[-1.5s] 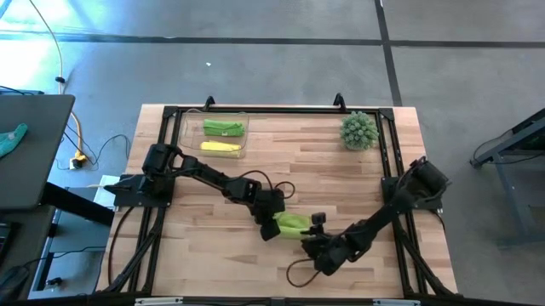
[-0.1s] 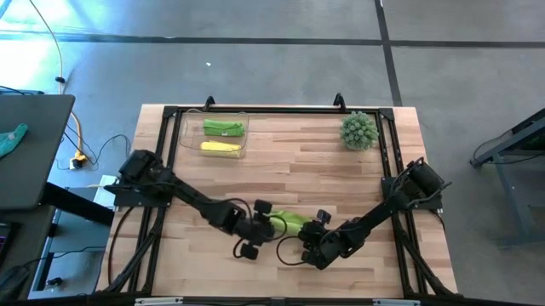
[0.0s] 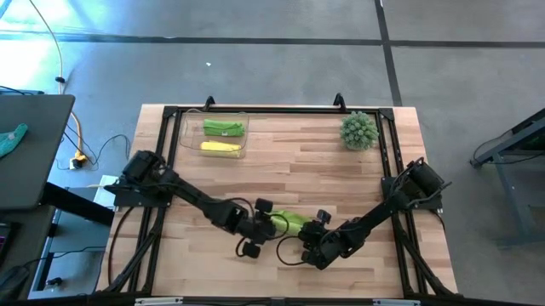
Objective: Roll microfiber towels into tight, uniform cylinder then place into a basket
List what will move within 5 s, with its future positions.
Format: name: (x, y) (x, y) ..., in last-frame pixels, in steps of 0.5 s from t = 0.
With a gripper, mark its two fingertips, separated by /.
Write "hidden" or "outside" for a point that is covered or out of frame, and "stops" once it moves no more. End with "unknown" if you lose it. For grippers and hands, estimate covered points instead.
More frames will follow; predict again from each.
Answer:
robot's left gripper: (274, 226)/(272, 234) (276, 216)/(274, 226) (272, 225)/(273, 232) (273, 226)/(273, 232) (273, 226)/(273, 232) (273, 224)/(273, 230) (272, 225)/(273, 231) (267, 214)/(266, 221) (280, 224)/(278, 231) (280, 232)/(278, 238) (277, 233)/(277, 239)

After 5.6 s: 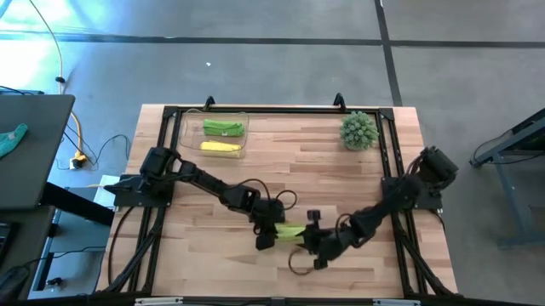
light green microfiber towel: (286, 231) (285, 231) (284, 232) (283, 235) (282, 235) (282, 233) (279, 226) (274, 187) (259, 147) (236, 137) (222, 131)
robot's left gripper: (275, 233)/(275, 235) (276, 233)/(276, 235) (269, 222)/(268, 229) (275, 233)/(274, 241) (276, 231)/(276, 239) (276, 233)/(276, 235) (275, 228)/(275, 228) (279, 197)/(280, 198) (257, 145)/(257, 145) (225, 121)/(225, 122) (224, 135)/(225, 136)
robot's right gripper: (295, 243)/(295, 236) (292, 235)/(292, 228) (290, 241)/(291, 235) (287, 243)/(289, 237) (286, 243)/(288, 237) (305, 237)/(306, 231) (319, 218)/(319, 210) (335, 203)/(335, 195) (336, 202)/(336, 195) (338, 189)/(339, 183) (337, 186)/(339, 180)

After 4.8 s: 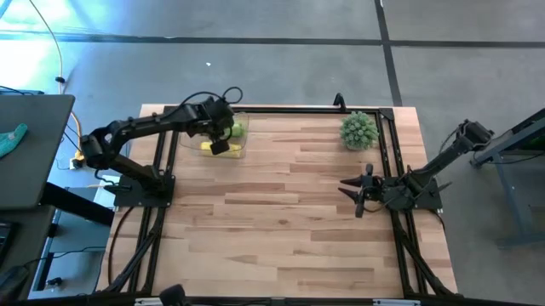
robot's left gripper: (219, 129)/(219, 129) (228, 135)/(228, 136) (226, 134)/(227, 136) (222, 129)/(223, 131) (227, 135)/(227, 137) (228, 130)/(228, 139) (221, 134)/(221, 145) (220, 154)/(220, 164) (222, 159)/(222, 168) stops
robot's right gripper: (337, 188)/(339, 182) (337, 186)/(339, 180) (337, 186)/(339, 180) (337, 186)/(339, 180) (337, 187)/(339, 180) (337, 198)/(337, 191) stops

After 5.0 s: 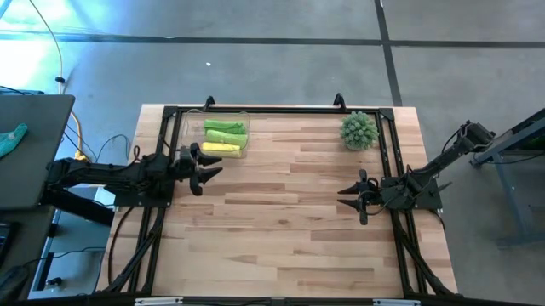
robot's left gripper: (223, 160)/(223, 168) (216, 153)/(216, 162) (204, 146)/(203, 154) (205, 146)/(204, 155) (205, 147)/(204, 155) (205, 147)/(204, 155) (205, 147)/(204, 155) (205, 147)/(204, 155) (205, 147)/(204, 155) (204, 143)/(204, 152) (199, 130)/(201, 138)
robot's right gripper: (337, 200)/(337, 193) (337, 200)/(337, 193) (341, 195)/(341, 188) (351, 185)/(349, 180) (348, 168)/(348, 163) (354, 140)/(357, 137) (371, 121)/(375, 120) (377, 117)/(382, 117) stops

